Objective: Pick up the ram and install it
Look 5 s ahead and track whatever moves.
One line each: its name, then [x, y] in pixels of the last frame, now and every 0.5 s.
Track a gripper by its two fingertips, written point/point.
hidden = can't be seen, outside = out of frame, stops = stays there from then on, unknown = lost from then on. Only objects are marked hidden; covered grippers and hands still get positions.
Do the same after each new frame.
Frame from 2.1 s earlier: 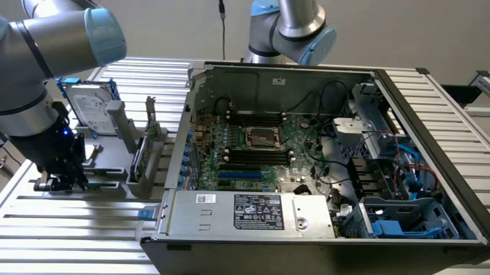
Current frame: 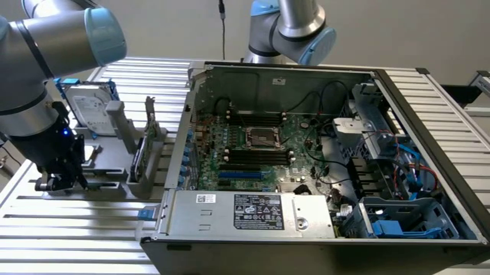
green RAM stick: [84, 186] [83, 183] [82, 179] [79, 174] [72, 167] [64, 159] [61, 152] [63, 145] [73, 139] [84, 134] [95, 128]
gripper: [81, 186]/[80, 188] [79, 185]/[79, 187] [77, 181]/[76, 183] [72, 175]/[71, 177] [67, 168]/[66, 170] [63, 160]/[62, 162] [58, 152]/[57, 154] [61, 144]/[60, 146] [70, 138]/[69, 139] [82, 132]/[81, 134] [93, 126]/[92, 128]

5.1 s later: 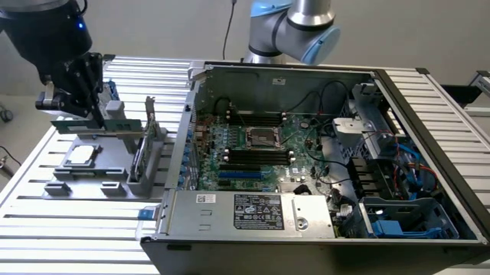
green RAM stick: [97, 127] [110, 122] [123, 116] [136, 111] [150, 108] [166, 108] [183, 107] [198, 106] [214, 105] [226, 106] [237, 108]
gripper: [95, 125]/[94, 126] [107, 117]/[106, 119] [119, 110]/[118, 112] [133, 105]/[133, 107] [149, 104]/[148, 106] [164, 104]/[164, 106] [181, 104]/[180, 106] [196, 103]/[196, 105] [211, 102]/[211, 103] [223, 102]/[223, 103] [235, 104]/[235, 106]

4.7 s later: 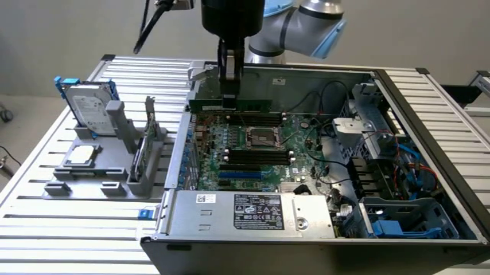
green RAM stick: [230, 106] [241, 109] [249, 111] [255, 112] [260, 115] [261, 118] [261, 120] stops
gripper: [228, 102]/[228, 104] [240, 106]/[240, 107] [248, 107]/[248, 109] [254, 108]/[254, 110] [258, 112]/[258, 113] [260, 115]/[260, 117] [260, 118]/[260, 119] stops

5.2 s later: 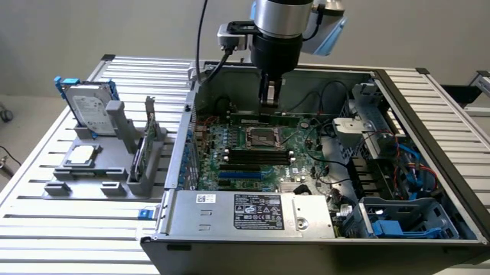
green RAM stick: [265, 121] [265, 121] [265, 121] [265, 122] [263, 127] [262, 131] [261, 135] [260, 138] [260, 142] [260, 145] [261, 148]
gripper: [263, 118]/[263, 119] [263, 118]/[263, 119] [263, 118]/[263, 119] [263, 118]/[263, 120] [262, 123]/[262, 125] [261, 128]/[261, 130] [259, 132]/[259, 133] [258, 135]/[259, 136] [258, 138]/[258, 140] [258, 141]/[258, 143] [260, 144]/[260, 146]

